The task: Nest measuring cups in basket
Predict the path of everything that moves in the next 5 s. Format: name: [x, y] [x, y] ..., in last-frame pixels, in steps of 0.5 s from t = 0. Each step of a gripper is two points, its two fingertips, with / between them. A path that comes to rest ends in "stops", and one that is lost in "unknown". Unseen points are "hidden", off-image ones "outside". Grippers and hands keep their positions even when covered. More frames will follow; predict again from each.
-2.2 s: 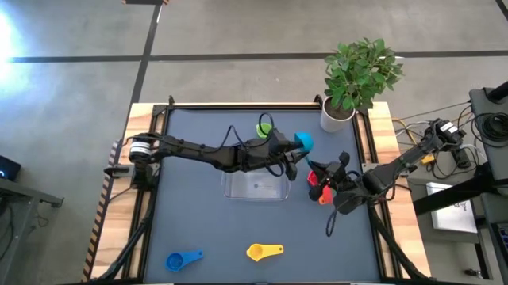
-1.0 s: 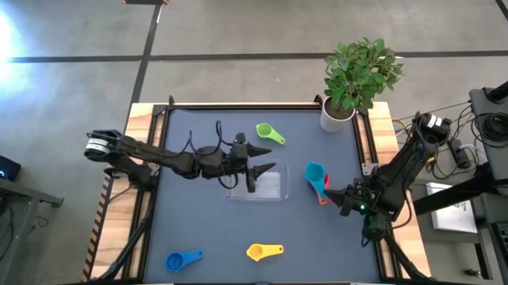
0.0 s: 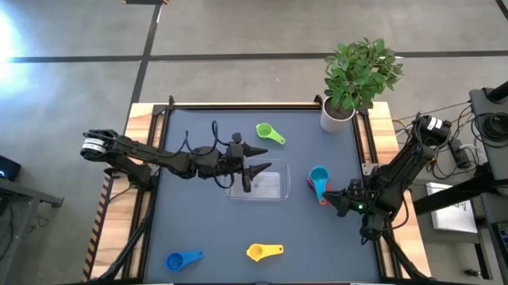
green measuring cup: [269, 133] [269, 133] [269, 133] [269, 133] [269, 133] [269, 133] [269, 133] [268, 135] [264, 135] [260, 131] [240, 155]
robot's left gripper: [268, 152]/[271, 163] [267, 150]/[271, 162] [252, 126]/[258, 136] [243, 114]/[247, 121] [244, 116]/[250, 121] [251, 116]/[258, 121] [255, 121]/[261, 127] [255, 126]/[260, 130] [260, 127]/[260, 128] [253, 117]/[253, 117] [233, 144]/[233, 145]

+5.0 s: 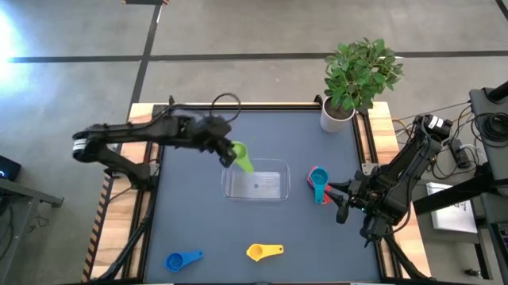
green measuring cup: [240, 155] [242, 187] [253, 205] [265, 194] [275, 175] [282, 163] [282, 162] [282, 166] [281, 166] [278, 169] [278, 170]
robot's left gripper: [233, 144]/[233, 145] [232, 174]/[232, 174] [245, 197]/[245, 198] [258, 184]/[258, 184] [262, 165]/[263, 165] [271, 157]/[271, 157] [272, 156]/[272, 157] [273, 160]/[273, 160] [272, 159]/[273, 160] [270, 159]/[273, 162] [264, 155]/[270, 164]
robot's right gripper: [325, 191]/[328, 185] [325, 191]/[328, 185] [324, 192]/[327, 186] [313, 201]/[315, 194] [306, 185]/[311, 179] [294, 181]/[302, 173] [285, 176]/[298, 165] [280, 170]/[289, 163] [281, 168]/[287, 163] stops

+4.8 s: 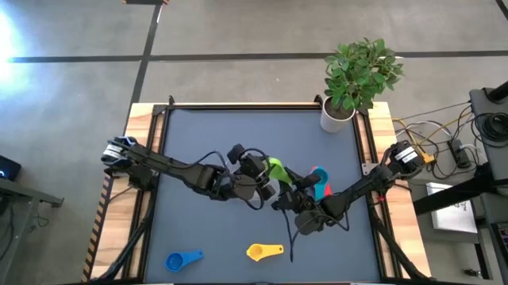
teal measuring cup: [319, 183] [319, 183] [319, 183] [319, 183] [319, 183] [319, 183] [319, 183] [319, 183] [316, 178] [314, 175] [313, 171]
red measuring cup: [320, 184] [320, 184] [320, 184] [320, 184] [320, 184] [320, 184] [320, 184] [320, 184] [317, 178] [315, 174] [314, 171]
green measuring cup: [277, 170] [279, 169] [306, 162] [320, 175] [321, 177] [322, 179] [323, 180] [323, 180] [320, 177] [319, 173] [317, 167]
robot's left gripper: [269, 157]/[274, 164] [253, 148]/[260, 157] [252, 150]/[258, 159] [245, 151]/[252, 159] [243, 155]/[250, 163] [243, 155]/[249, 163] [242, 155]/[249, 163] stops
robot's right gripper: [279, 172]/[285, 168] [282, 172]/[288, 167] [306, 171]/[311, 165] [324, 186]/[329, 182] [324, 189]/[331, 184] [325, 198]/[333, 192] [333, 195]/[340, 186] [327, 183]/[328, 183] [324, 190]/[324, 190] [325, 179]/[325, 179] [325, 195]/[325, 194]

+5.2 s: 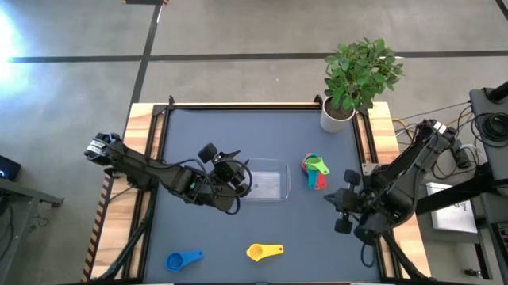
robot's right gripper: [324, 197]/[324, 197] [326, 191]/[328, 184] [327, 181]/[330, 171] [324, 174]/[326, 168] [324, 167]/[324, 167] [320, 164]/[320, 164] [319, 163]/[319, 163] [318, 165]/[318, 165] [319, 171]/[319, 169] [314, 188]/[316, 177] [314, 192]/[321, 179]

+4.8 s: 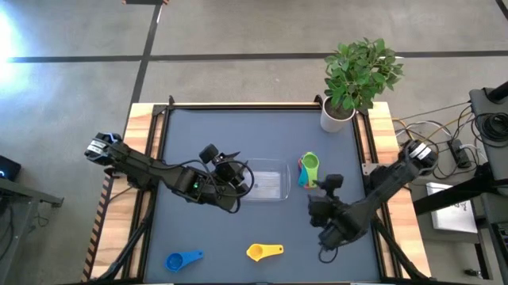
blue measuring cup: [182, 260] [182, 260] [182, 260] [182, 260] [182, 260] [182, 260] [183, 255] [205, 239] [229, 223] [245, 218] [254, 217]
robot's left gripper: [240, 153]/[246, 160] [244, 175]/[248, 184] [219, 213]/[220, 222] [181, 227]/[183, 235] [170, 245]/[173, 253] [171, 250]/[174, 258] [174, 254]/[174, 254] [192, 225]/[192, 225] [228, 210]/[228, 210] [246, 204]/[246, 204] [252, 206]/[252, 206]
robot's right gripper: [309, 194]/[314, 181] [317, 195]/[323, 183] [313, 209]/[316, 196] [312, 222]/[312, 208] [312, 221]/[312, 207] [311, 219]/[311, 205] [311, 219]/[311, 205] [309, 220]/[309, 207] [304, 225]/[301, 211] [297, 211]/[298, 196] [281, 209]/[284, 196]

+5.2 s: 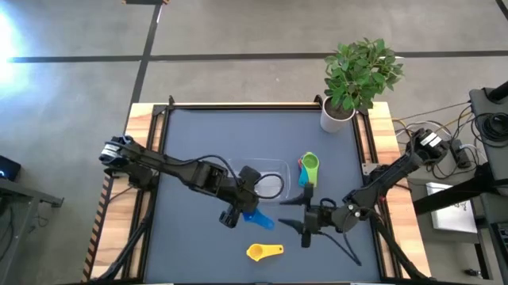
blue measuring cup: [256, 218] [262, 197] [265, 188] [265, 187] [264, 186] [263, 184] [260, 182] [253, 186] stops
robot's left gripper: [255, 205]/[255, 205] [258, 186]/[258, 186] [258, 177]/[258, 177] [256, 174]/[256, 174] [253, 174]/[253, 174] [253, 174]/[253, 175] [252, 165]/[252, 170] [234, 148]/[235, 154] [237, 174]/[236, 180] [253, 181]/[252, 187] [253, 181]/[253, 186]
robot's right gripper: [278, 218]/[279, 204] [280, 202]/[283, 189] [272, 196]/[275, 184] [261, 190]/[263, 179] [263, 187]/[266, 176] [264, 186]/[265, 180] [273, 180]/[274, 177] [285, 177]/[285, 177] [287, 178]/[287, 178] [293, 194]/[293, 193] [297, 194]/[297, 194]

